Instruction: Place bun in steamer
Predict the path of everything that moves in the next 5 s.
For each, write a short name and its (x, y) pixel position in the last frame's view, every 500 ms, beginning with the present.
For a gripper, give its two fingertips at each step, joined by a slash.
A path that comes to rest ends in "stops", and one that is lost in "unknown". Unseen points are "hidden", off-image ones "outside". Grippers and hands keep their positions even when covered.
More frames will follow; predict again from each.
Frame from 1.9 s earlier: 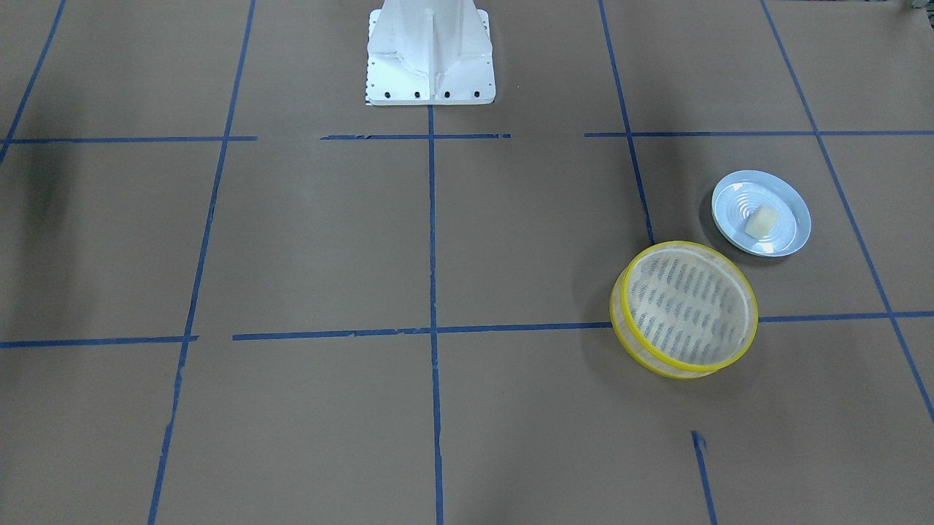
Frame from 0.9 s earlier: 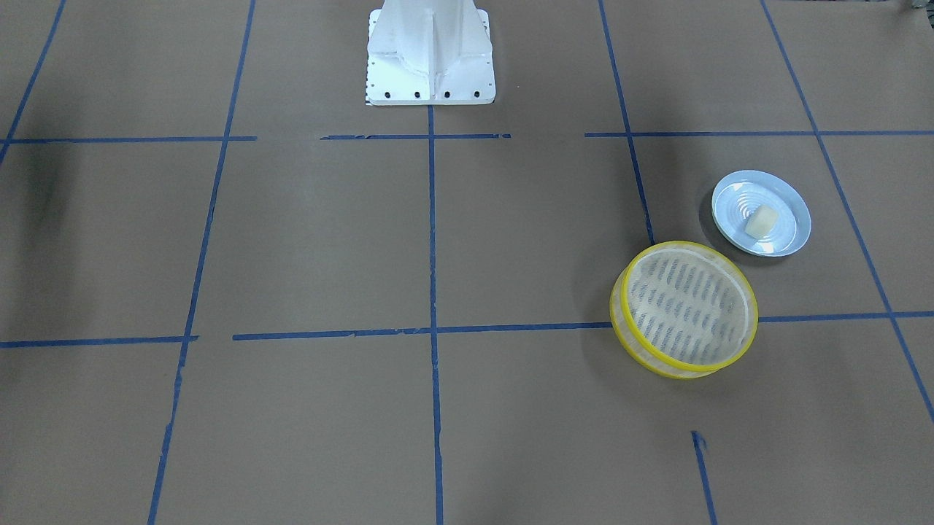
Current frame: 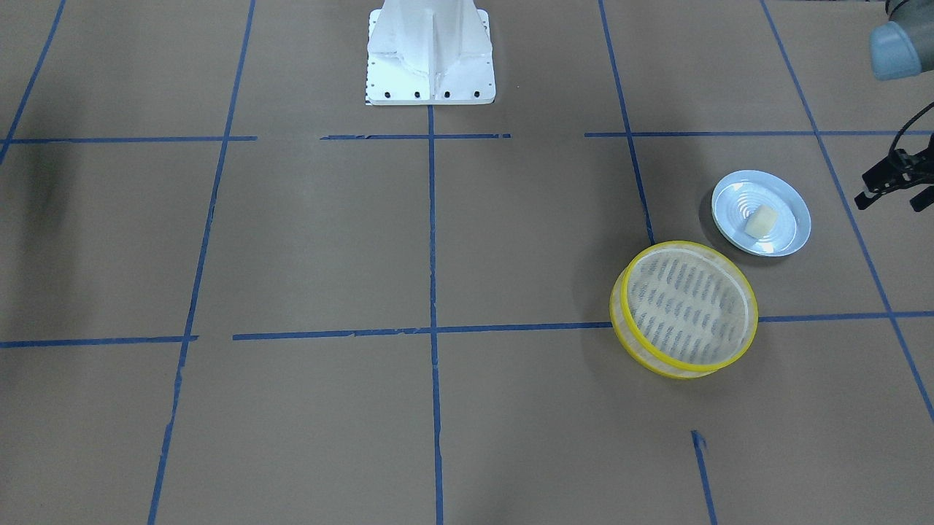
white bun: (760, 222) (760, 222) (760, 222) (760, 222) (760, 222) (760, 222) (761, 222) (762, 224) (767, 224) (794, 227) (821, 231)
robot's left gripper: (890, 208)/(839, 206) (843, 213)/(794, 213) (811, 214)/(765, 215) (795, 217)/(750, 217) (785, 220)/(740, 219) (783, 221)/(740, 220) (774, 223)/(745, 223) (764, 224)/(752, 224) (762, 220)/(752, 219) (793, 207)/(782, 208) (830, 223)/(817, 224)

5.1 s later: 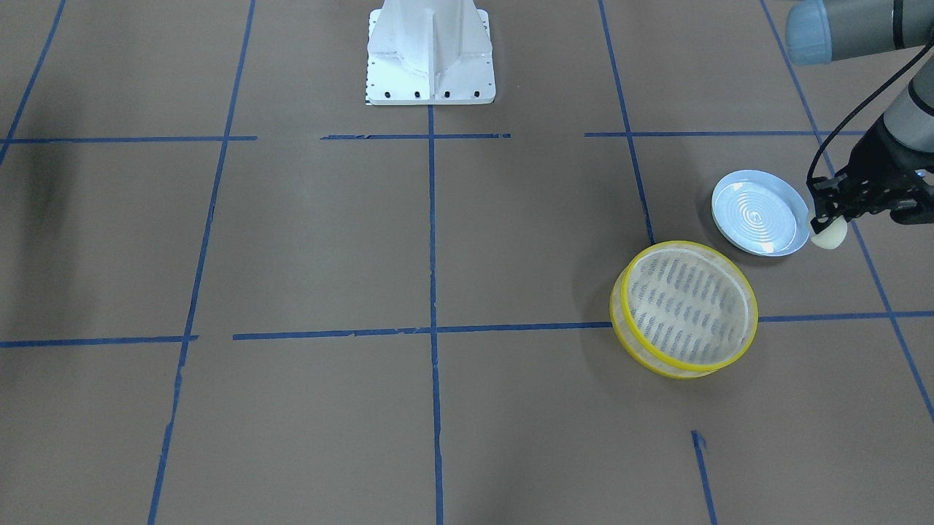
white bun: (829, 232) (762, 259) (696, 286) (679, 298) (677, 302) stops
robot's left gripper: (823, 236)/(809, 237) (728, 275)/(715, 275) (681, 292)/(669, 292) (679, 300)/(668, 300) (689, 307)/(670, 306) (704, 306)/(659, 305) (711, 296)/(658, 292) (819, 280)/(762, 281) outside/(927, 228) outside outside

